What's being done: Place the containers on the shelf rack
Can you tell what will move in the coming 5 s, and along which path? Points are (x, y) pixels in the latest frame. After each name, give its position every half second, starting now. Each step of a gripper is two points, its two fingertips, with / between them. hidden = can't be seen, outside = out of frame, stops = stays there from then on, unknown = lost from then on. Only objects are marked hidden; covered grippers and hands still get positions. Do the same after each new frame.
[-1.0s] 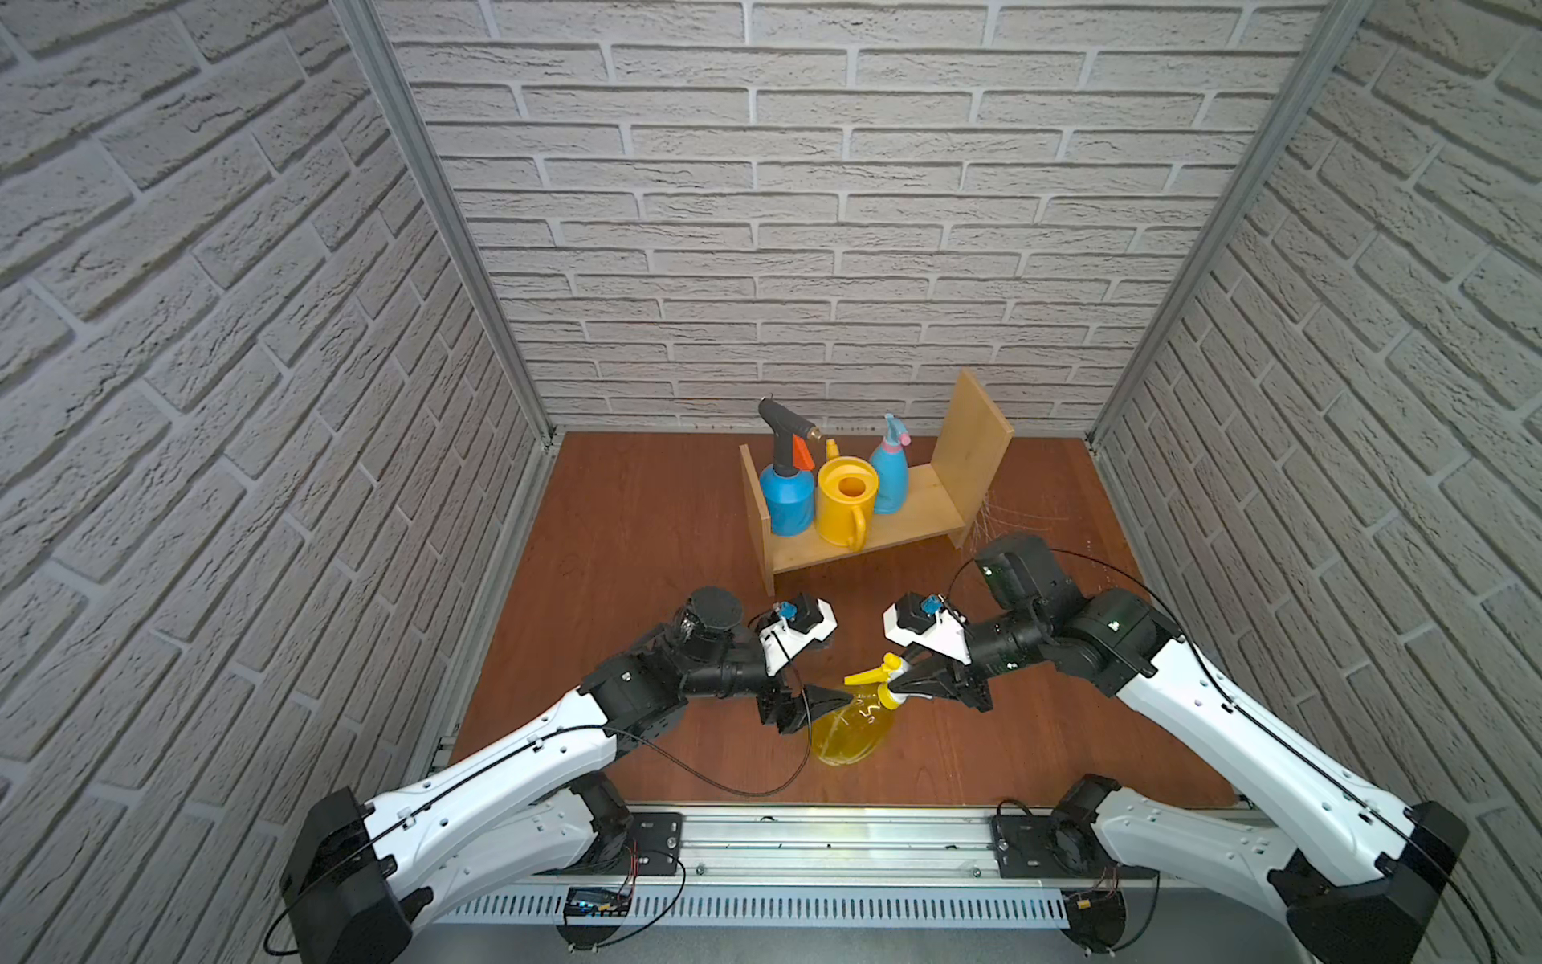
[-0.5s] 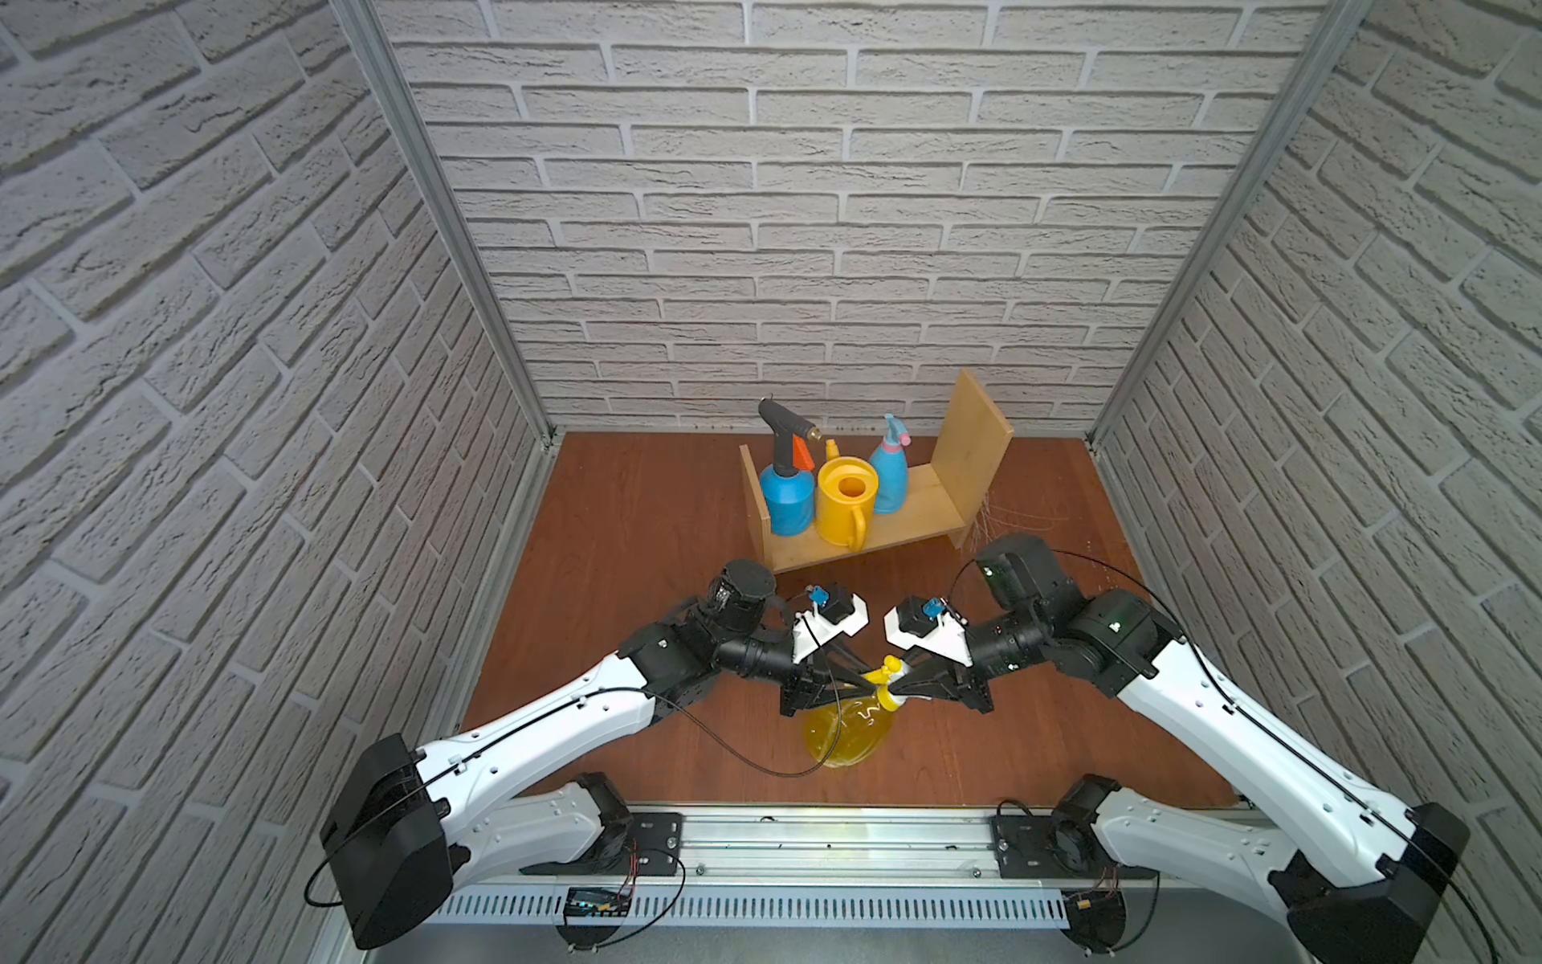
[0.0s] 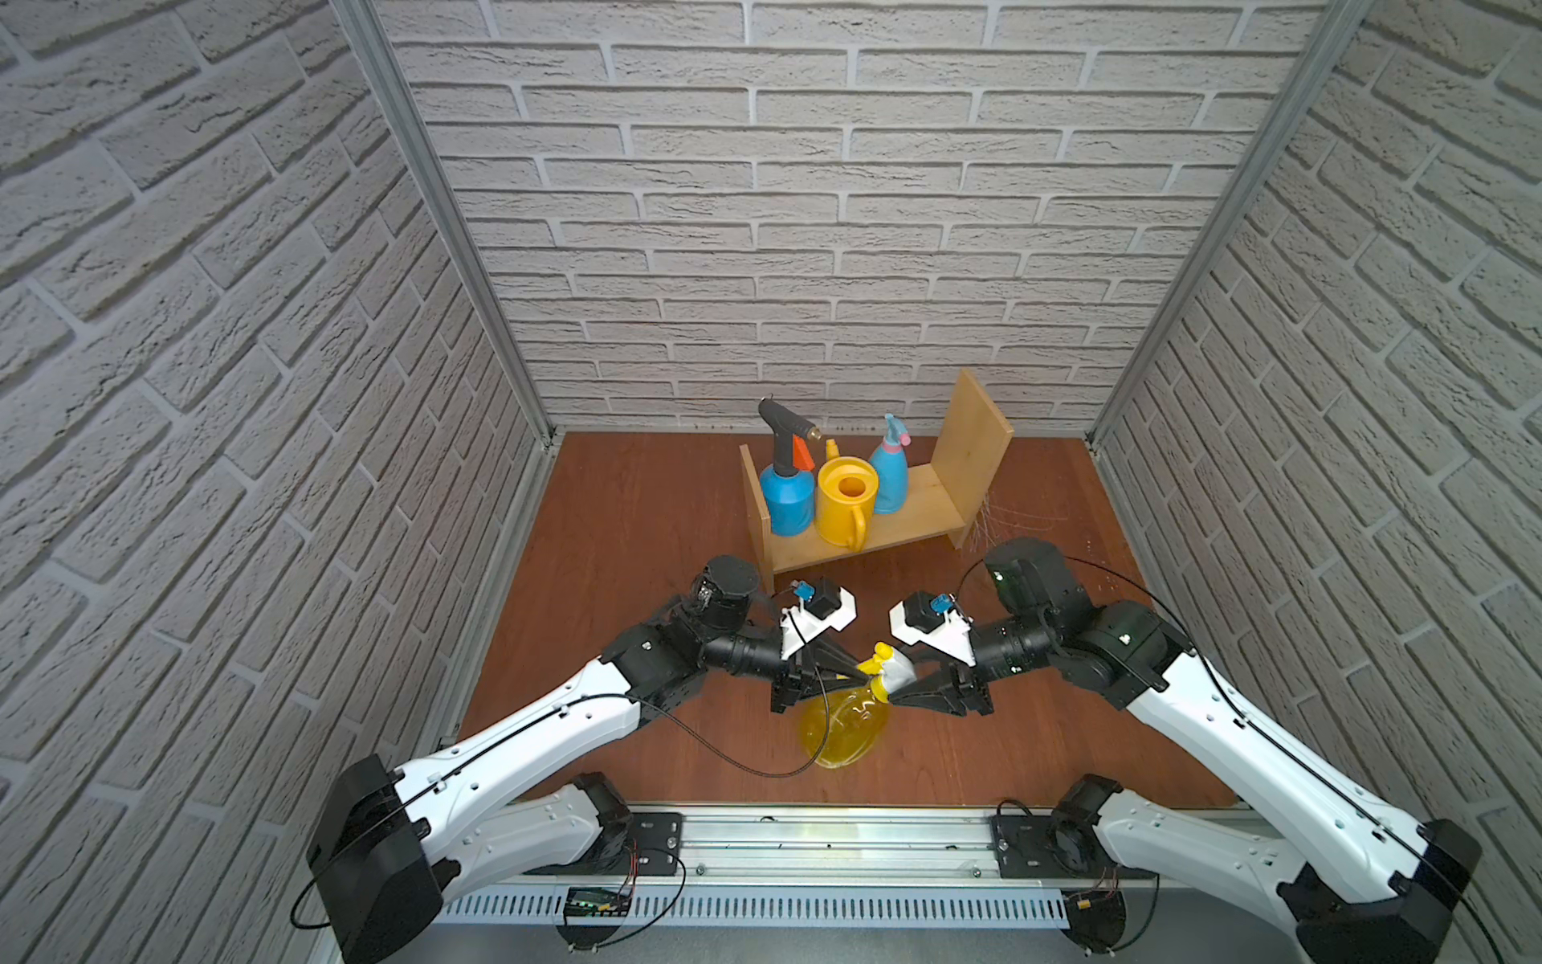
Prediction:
yellow spray bottle: (853, 713) (854, 697) (856, 685) (858, 690) (865, 687) (916, 651) (942, 582) (940, 520) (935, 492) stops
robot's left gripper: (866, 670)/(867, 677) (854, 646)/(854, 654) (857, 643)/(858, 650) (857, 644)/(858, 651) (857, 644)/(858, 651) (784, 558)/(825, 618) (706, 583)/(763, 593) (691, 582)/(748, 590) stops
robot's right gripper: (890, 701)/(886, 664) (879, 644)/(888, 605) (881, 638)/(882, 611) (878, 638)/(878, 620) (875, 640)/(875, 628) (925, 619)/(930, 610) (954, 530)/(966, 528) (950, 464)/(962, 465) (946, 438)/(957, 440) (938, 430)/(954, 431) (934, 443)/(973, 446)

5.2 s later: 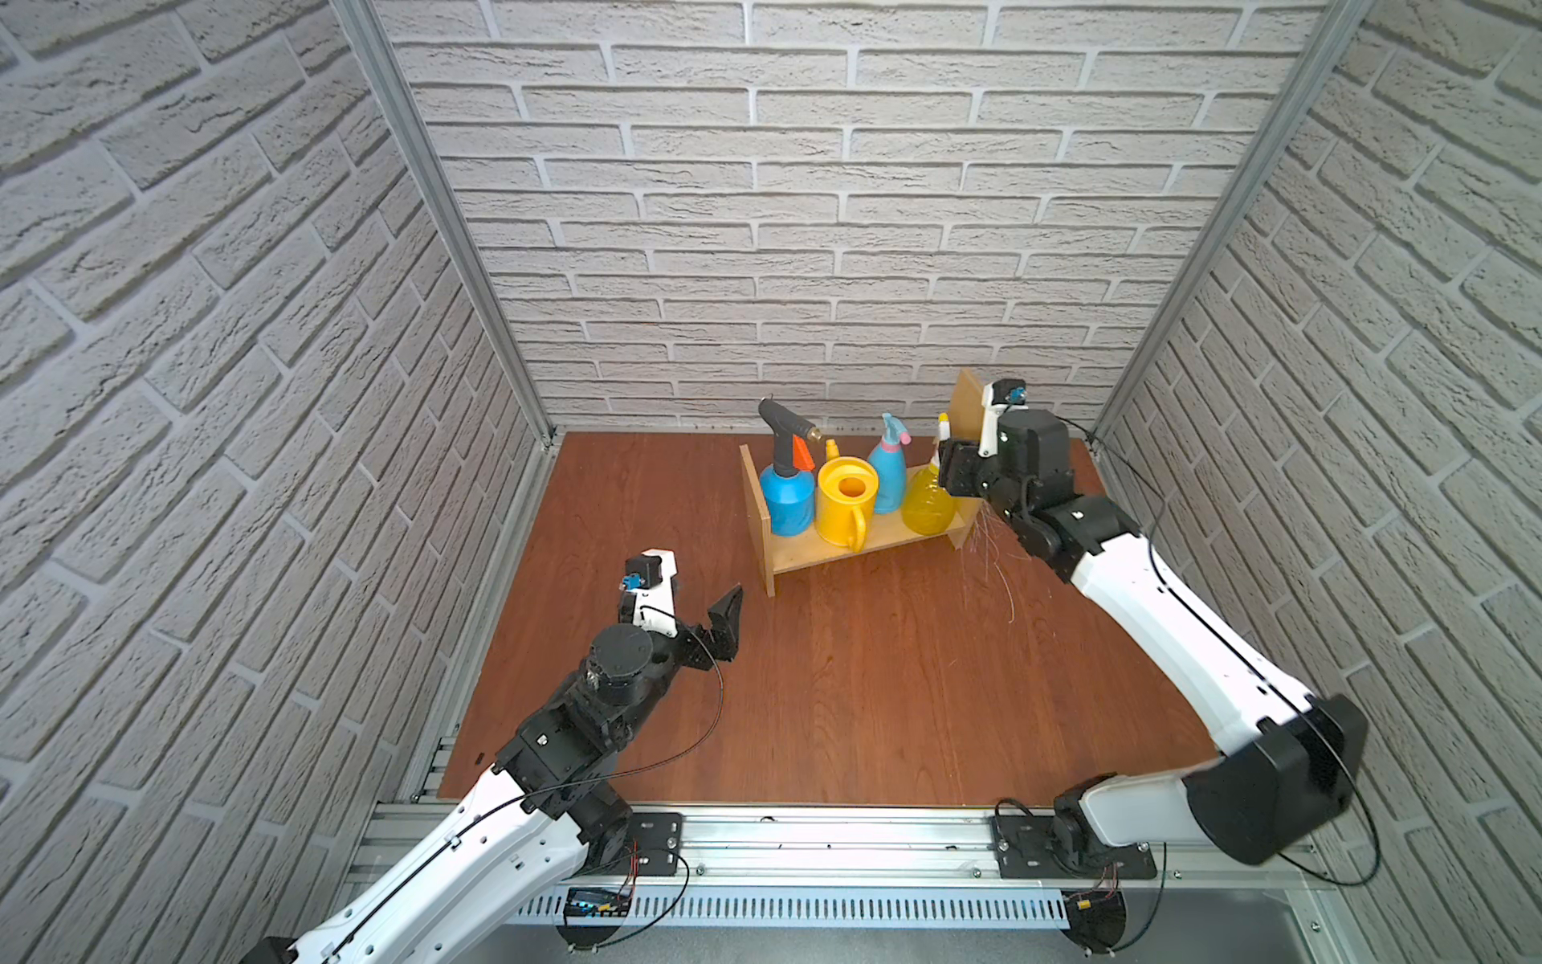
robot's left gripper: (682, 581)/(741, 588) (671, 582)/(732, 586) (670, 576)/(733, 576) (649, 563)/(712, 562) (628, 559)/(689, 552) (596, 552)/(656, 544) (597, 573)/(651, 566) (601, 564)/(655, 558) (611, 576)/(666, 575) stops
robot's right gripper: (943, 444)/(983, 448) (993, 566)/(1048, 567) (1047, 591)/(1112, 616) (1061, 602)/(1119, 629) (1034, 558)/(1091, 576) (999, 567)/(1055, 577) stops

